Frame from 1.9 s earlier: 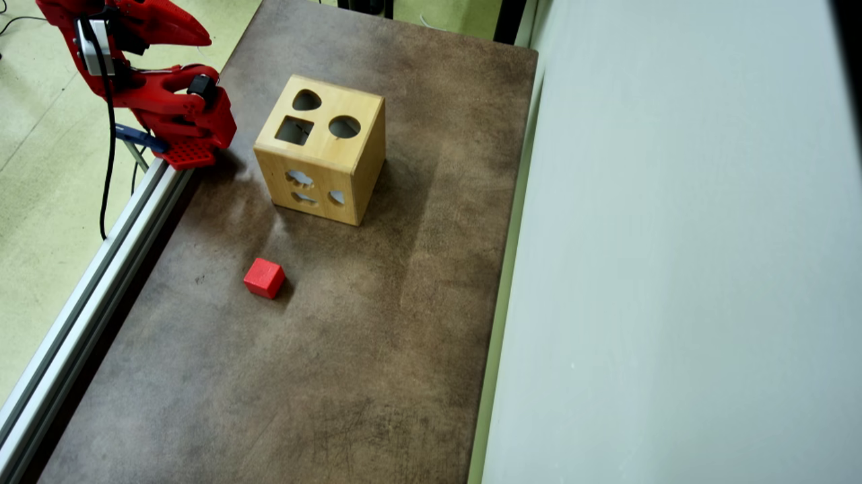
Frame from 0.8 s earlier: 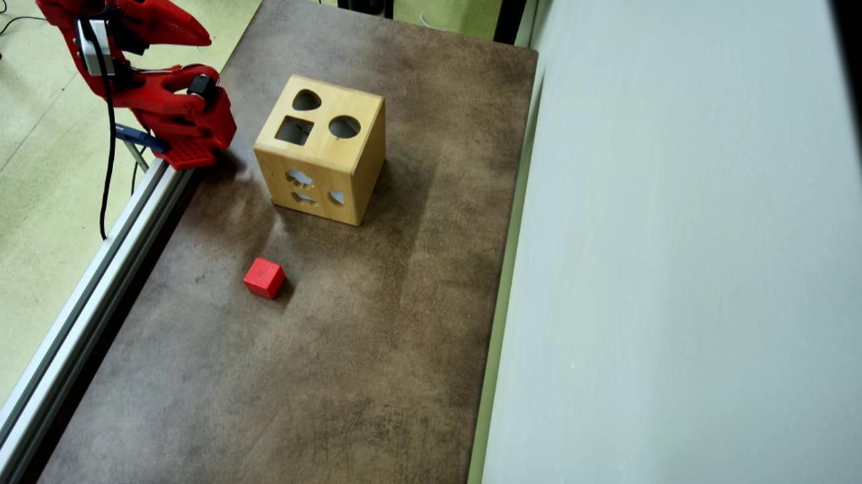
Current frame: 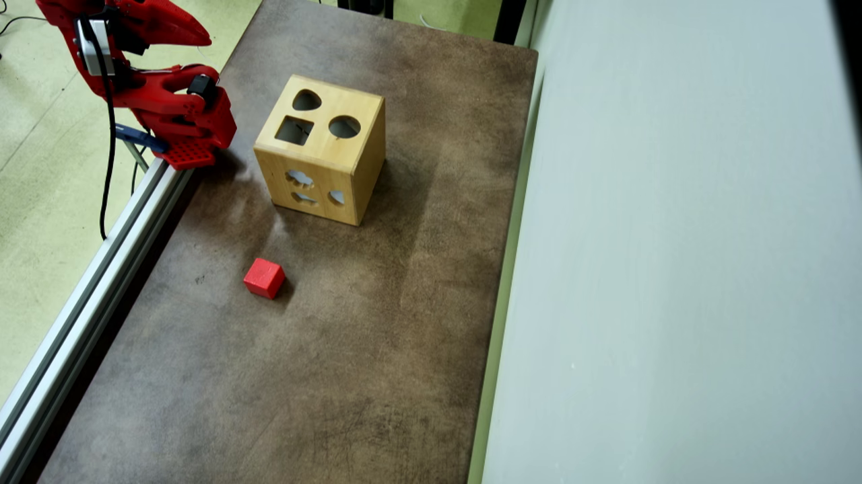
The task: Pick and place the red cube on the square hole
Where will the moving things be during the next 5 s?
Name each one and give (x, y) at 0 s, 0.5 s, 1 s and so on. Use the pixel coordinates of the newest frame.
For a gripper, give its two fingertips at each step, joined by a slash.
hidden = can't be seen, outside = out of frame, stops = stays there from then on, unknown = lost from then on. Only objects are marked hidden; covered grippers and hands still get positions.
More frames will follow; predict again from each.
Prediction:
gripper: (217, 40)/(217, 40) (215, 43)/(215, 43) (223, 24)/(223, 24) (248, 115)/(247, 115) (260, 200)/(259, 200) (259, 235)/(259, 235) (249, 258)/(249, 258) (249, 258)/(249, 258) (246, 260)/(216, 248) (241, 261)/(199, 244) (246, 261)/(204, 244)

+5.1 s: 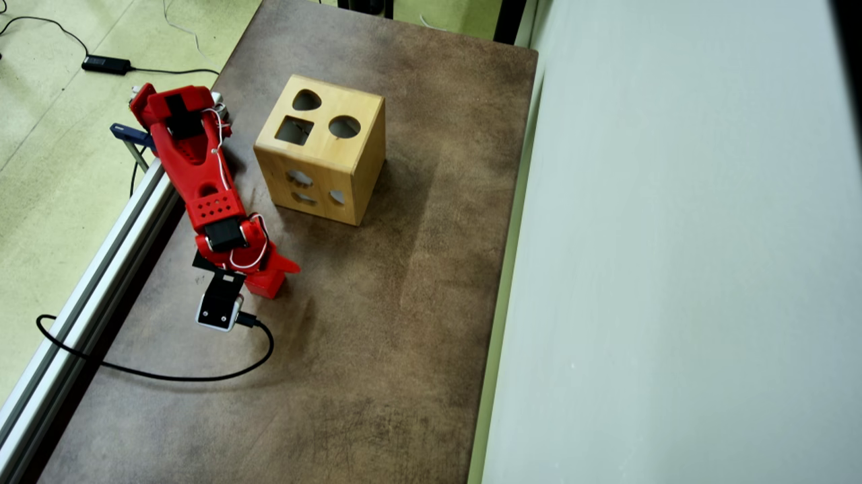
red cube: (264, 278) (264, 278) (264, 278) (262, 278) (264, 251) (273, 185) (281, 131) (283, 117) (285, 104) (286, 97) (282, 109)
gripper: (246, 261)/(204, 244) (251, 273)/(210, 256) (251, 274)/(211, 258) (252, 274)/(234, 267) (251, 274)/(234, 267) (220, 202)/(209, 199) (292, 132)/(276, 132) (325, 89)/(308, 90) (289, 99)/(272, 98) (287, 99)/(271, 98) (280, 113)/(264, 109)

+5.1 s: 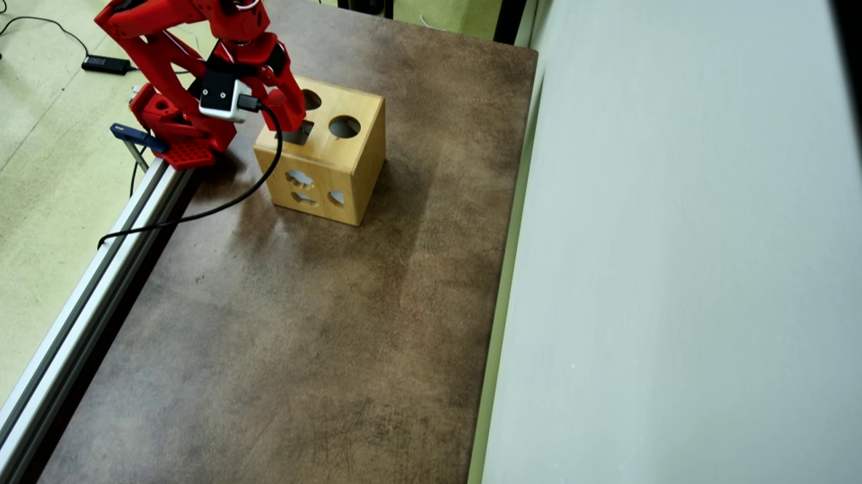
red cube: (282, 112) (287, 121) (289, 123) (291, 123) (292, 123) (292, 124) (292, 124) (292, 124) (293, 125) stops
gripper: (281, 115)/(265, 111) (283, 121)/(267, 116) (284, 125)/(267, 119) (288, 120)/(271, 114) (287, 121)/(270, 116) (281, 127)/(265, 121) (281, 127)/(265, 121) (281, 127)/(265, 121) (281, 128)/(260, 119) (279, 119)/(206, 88) (287, 107)/(220, 94)

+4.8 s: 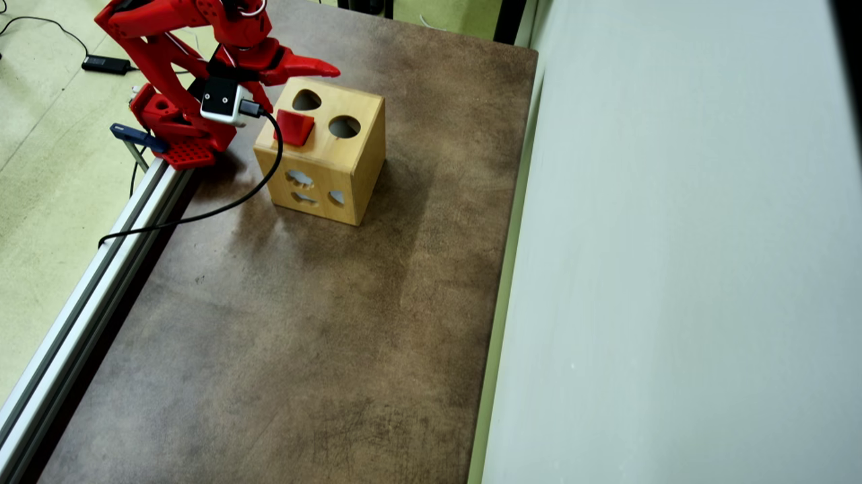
red cube: (294, 129) (307, 127) (311, 126) (311, 126) (311, 126) (309, 126) (299, 125) stops
gripper: (275, 108)/(205, 87) (304, 100)/(239, 99) (308, 87)/(241, 93) (317, 97)/(263, 109) (347, 123)/(289, 129) (349, 128)/(290, 131) (334, 124)/(268, 119) (333, 105)/(265, 109) (290, 76)/(227, 87) (275, 74)/(213, 85) (274, 83)/(208, 87)

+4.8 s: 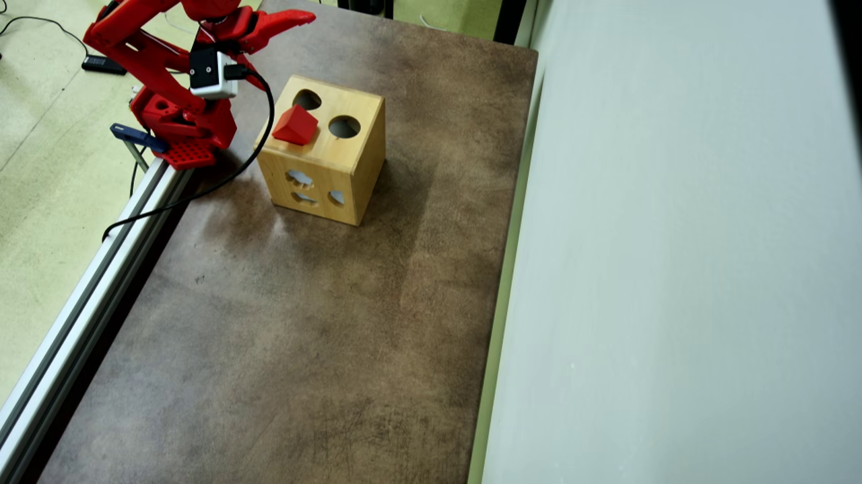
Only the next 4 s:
gripper: (274, 82)/(208, 87) (275, 99)/(207, 90) (288, 112)/(220, 98) (297, 124)/(226, 104) (291, 122)/(219, 100) (274, 94)/(208, 96) (251, 67)/(206, 93) (218, 40)/(203, 90) (201, 30)/(200, 89)

